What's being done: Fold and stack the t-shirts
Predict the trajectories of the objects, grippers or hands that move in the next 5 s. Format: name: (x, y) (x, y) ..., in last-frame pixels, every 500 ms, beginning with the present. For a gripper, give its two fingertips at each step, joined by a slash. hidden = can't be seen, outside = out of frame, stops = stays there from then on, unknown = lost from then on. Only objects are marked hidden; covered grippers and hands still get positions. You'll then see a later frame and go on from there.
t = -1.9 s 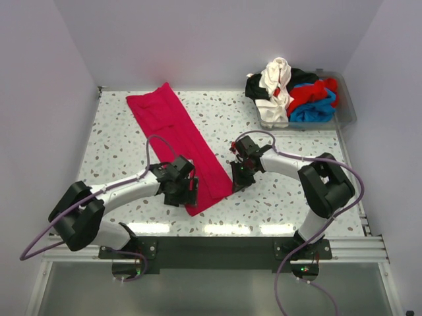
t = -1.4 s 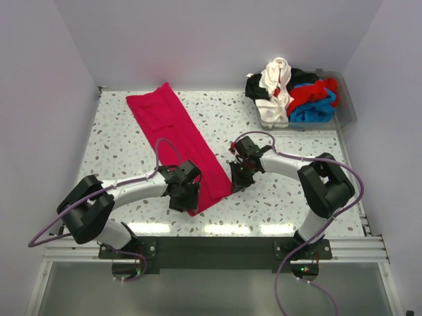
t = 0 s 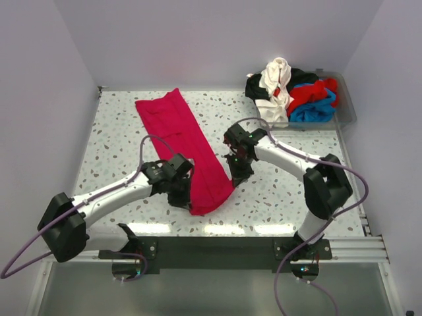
crimson t-shirt: (185, 151) (182, 144) (180, 138) (178, 136) stops
robot's left gripper: (190, 208)/(190, 208) (182, 189)/(182, 189) (173, 165)/(173, 165) (162, 155)/(162, 155) (155, 149)/(156, 149) (140, 126)/(156, 118) (144, 150)/(159, 144) (147, 153)/(159, 147) (150, 149)/(156, 147) (156, 145)/(156, 145) (157, 143)/(157, 143)
robot's right gripper: (235, 186)/(235, 186) (217, 161)/(218, 161) (212, 144)/(213, 144) (203, 130)/(204, 130) (198, 127)/(199, 127) (200, 110)/(213, 112) (199, 133)/(210, 134) (200, 137)/(208, 138) (203, 137)/(204, 137) (204, 137)/(204, 137) (208, 138)/(208, 138)

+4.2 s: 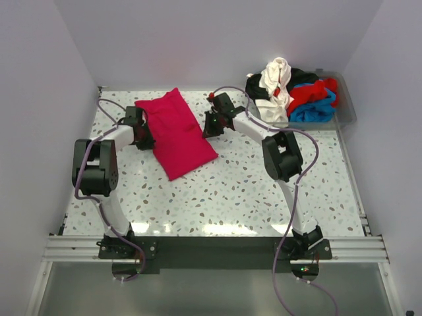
robot's left gripper: (153, 147)/(154, 147) (157, 144)/(157, 144) (157, 143)/(157, 143) (158, 139)/(158, 139) (149, 142)/(166, 135) (158, 155)/(176, 150) (153, 175)/(172, 170) (156, 178)/(173, 174) (157, 178)/(174, 174) (156, 180)/(173, 175) (159, 180)/(174, 177)
robot's right gripper: (203, 137)/(203, 137) (206, 139)/(206, 139) (209, 138)/(209, 138) (210, 138)/(210, 138) (207, 139)/(217, 139) (215, 149)/(224, 148) (214, 161)/(221, 160) (217, 163)/(221, 163) (216, 162)/(222, 161) (213, 156)/(219, 156) (217, 158)/(217, 158)

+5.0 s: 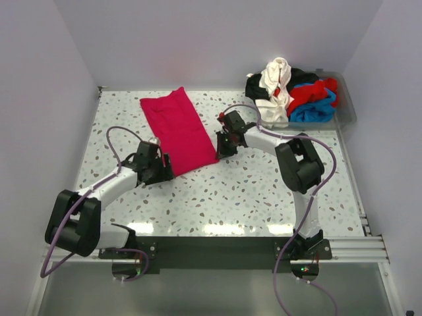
crimson t-shirt: (180, 132) (183, 134) (183, 134) (185, 138) (190, 144) (200, 154) (202, 152) (202, 149) (201, 146) (200, 142) (199, 140)
robot's left gripper: (159, 180)/(174, 177) (164, 174)/(173, 172) (165, 179)/(175, 177) (171, 178)/(173, 178) (173, 185)/(173, 185) (177, 192)/(177, 192) (182, 176)/(182, 176) (176, 154)/(176, 154) (174, 144)/(174, 144) (169, 132)/(173, 130) (159, 121)/(177, 112)
robot's right gripper: (217, 158)/(217, 158) (219, 162)/(219, 162) (219, 162)/(219, 162) (219, 162)/(219, 162) (225, 170)/(225, 170) (237, 181)/(237, 181) (237, 157)/(237, 157) (228, 132)/(228, 132) (221, 121)/(221, 121) (215, 112)/(216, 112) (209, 102)/(227, 104)

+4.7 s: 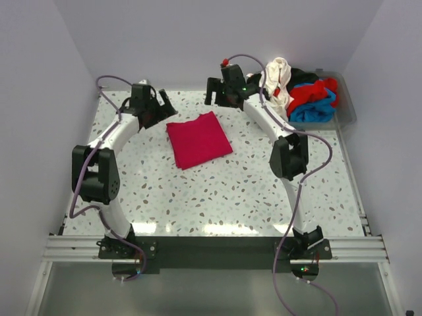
crimson t-shirt: (199, 140) (199, 140) (199, 140) (199, 140) (201, 141) (187, 135) (160, 127) (138, 123) (124, 119) (120, 117) (119, 117)
robot's left gripper: (158, 122)/(176, 113) (161, 132)/(178, 123) (168, 148)/(183, 138) (173, 149)/(187, 139) (186, 146)/(195, 141) (180, 141)/(181, 140) (148, 125)/(148, 125) (124, 122)/(125, 122) (110, 119)/(110, 119) (98, 118)/(115, 116) (89, 113)/(111, 109)
robot's right gripper: (206, 102)/(224, 104) (208, 105)/(223, 106) (205, 125)/(213, 126) (210, 141)/(216, 142) (211, 142)/(216, 143) (208, 143)/(219, 144) (217, 137)/(232, 137) (220, 143)/(235, 144) (221, 146)/(236, 146) (221, 145)/(237, 146) (224, 140)/(244, 139)

